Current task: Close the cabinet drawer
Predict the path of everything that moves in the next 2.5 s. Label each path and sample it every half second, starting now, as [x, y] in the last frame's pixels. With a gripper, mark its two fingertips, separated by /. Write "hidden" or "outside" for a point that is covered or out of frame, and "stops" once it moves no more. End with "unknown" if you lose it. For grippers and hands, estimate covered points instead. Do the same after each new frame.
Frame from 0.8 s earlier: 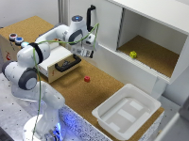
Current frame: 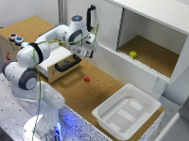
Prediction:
gripper: [91, 52]/[81, 50] [91, 52]/[81, 50] [89, 57]/[80, 53] [85, 64]/[76, 60] [84, 67]/[75, 62] [84, 69]/[75, 64]

